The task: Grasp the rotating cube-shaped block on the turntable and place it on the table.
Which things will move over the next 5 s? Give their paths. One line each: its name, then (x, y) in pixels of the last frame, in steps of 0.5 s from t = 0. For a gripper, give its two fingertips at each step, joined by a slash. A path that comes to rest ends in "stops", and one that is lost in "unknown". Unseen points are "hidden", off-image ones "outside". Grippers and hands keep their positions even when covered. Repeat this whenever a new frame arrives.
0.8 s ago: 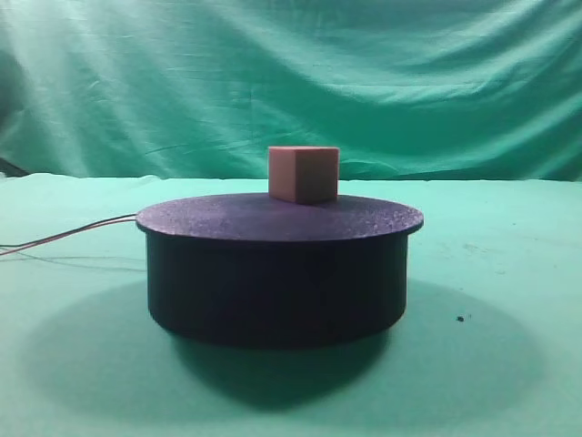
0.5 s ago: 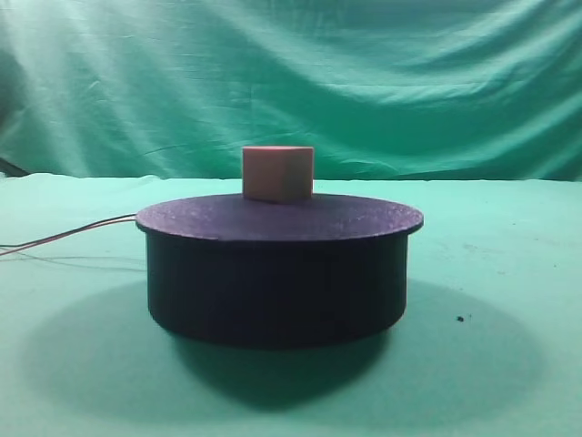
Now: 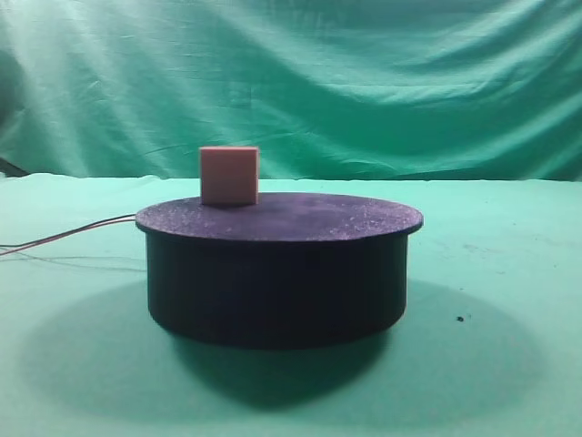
pink cube block: (229, 175) (202, 180) (207, 185) (244, 187) (301, 187) (357, 186) (423, 117) (508, 121) (545, 245) (553, 265) (553, 265)
black robot gripper: outside outside outside outside outside (304, 93)/(440, 145) (396, 131)/(466, 135) (483, 141)/(547, 139) (482, 228)/(577, 223) outside outside

